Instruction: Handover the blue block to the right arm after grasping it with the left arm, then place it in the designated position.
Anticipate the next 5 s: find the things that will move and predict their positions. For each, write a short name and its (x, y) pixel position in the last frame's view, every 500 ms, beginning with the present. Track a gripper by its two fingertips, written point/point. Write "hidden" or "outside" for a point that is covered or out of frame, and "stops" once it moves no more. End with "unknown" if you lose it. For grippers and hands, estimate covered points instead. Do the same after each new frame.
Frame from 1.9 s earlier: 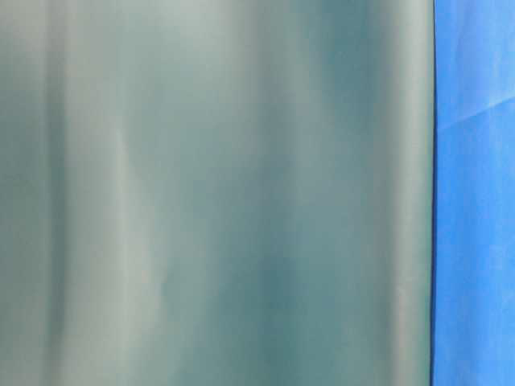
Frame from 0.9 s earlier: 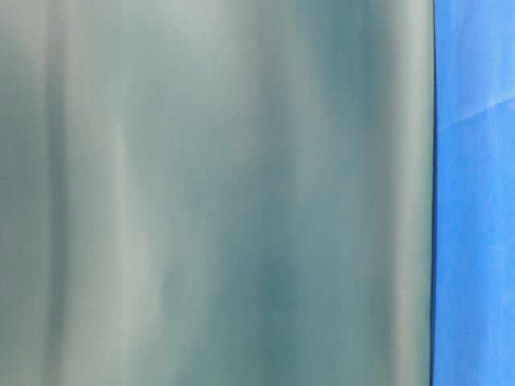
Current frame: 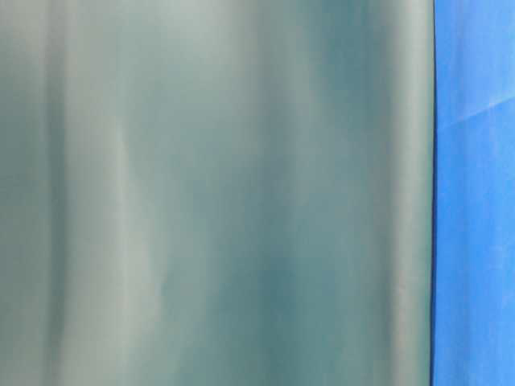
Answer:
robot's left gripper: outside (172, 274)/(145, 298) (184, 155)/(160, 145) (264, 163)/(249, 148) (313, 190)/(319, 181) (312, 189)/(318, 181) (312, 189)/(318, 181) (316, 189)/(323, 181) (398, 186)/(431, 177) (506, 186)/outside outside

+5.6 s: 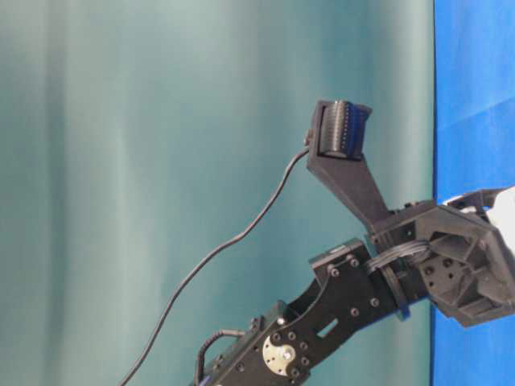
blue block: hidden hidden (399, 201) (278, 224) (229, 233) (228, 232) (227, 231) (219, 225) (170, 241) (190, 254) (185, 254)
robot's left gripper: outside outside (388, 188)/(403, 183) (260, 216)/(256, 215) (240, 219)/(233, 219) (239, 218)/(232, 217) (238, 216)/(231, 216) (229, 211)/(220, 210) (174, 226)/(156, 229) (187, 239)/(171, 244) (184, 238)/(167, 243)

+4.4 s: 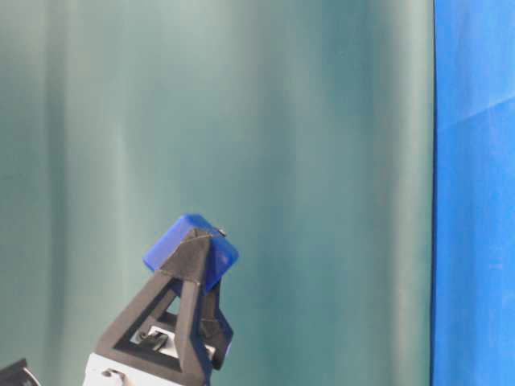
blue block: (191, 254) (186, 254) (183, 254) (182, 254) (180, 254) stops
robot's left gripper: (191, 239)/(175, 243) (185, 238)/(168, 243) (183, 238)/(166, 242) (182, 238)/(164, 243) (179, 238)/(161, 243) stops
robot's right gripper: outside outside outside outside outside outside outside outside outside/(96, 0) (177, 74)/(63, 97) (170, 190)/(57, 208)

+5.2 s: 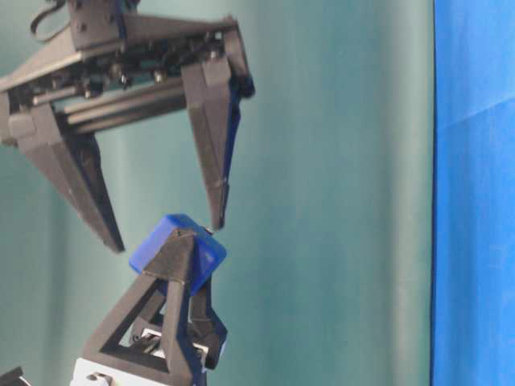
blue block: (178, 254) (170, 255) (162, 256) (164, 256) (166, 254) (158, 177) (151, 104) (155, 104) (166, 102) (170, 99) (171, 96)
robot's left gripper: (178, 239)/(159, 244) (173, 240)/(153, 245) (170, 240)/(150, 245) (174, 238)/(146, 245) (177, 237)/(140, 247) (176, 244)/(138, 255) (170, 261)/(130, 277) (171, 261)/(132, 278) stops
robot's right gripper: (169, 222)/(56, 239) (165, 250)/(53, 264) (146, 253)/(84, 263) (149, 253)/(88, 263) (151, 251)/(92, 261) (153, 160)/(95, 173) (142, 97)/(84, 113) (141, 97)/(88, 113) (123, 94)/(111, 113) (103, 97)/(131, 109) (100, 98)/(131, 109)

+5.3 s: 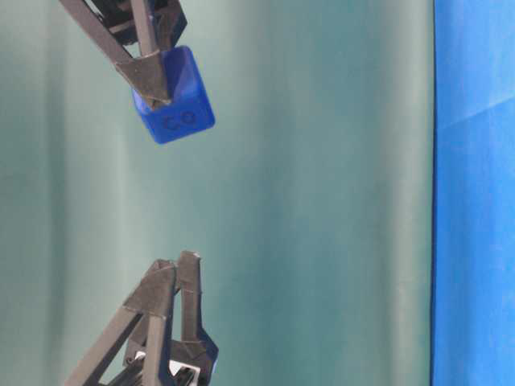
blue block: (172, 95) (177, 94) (185, 91) (215, 73) (286, 21) (282, 23) (288, 27) (362, 72) (470, 156) hidden hidden
robot's right gripper: (102, 97)/(133, 108) (106, 97)/(136, 108) (113, 96)/(142, 107) (164, 79)/(187, 89) (246, 29)/(259, 40) (237, 33)/(251, 45) (238, 33)/(253, 45) (309, 107)/(315, 114) (443, 211)/(433, 206) (498, 252)/(482, 243) (513, 257)/(497, 247)

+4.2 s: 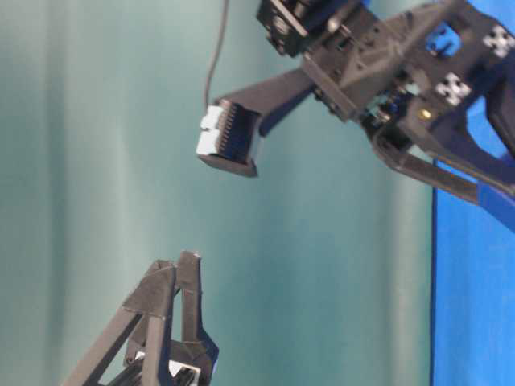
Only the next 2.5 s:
robot's right gripper: (468, 237)/(455, 230) (504, 255)/(488, 245) (513, 257)/(496, 247) (513, 266)/(488, 248) (511, 265)/(489, 249) (375, 212)/(375, 204)

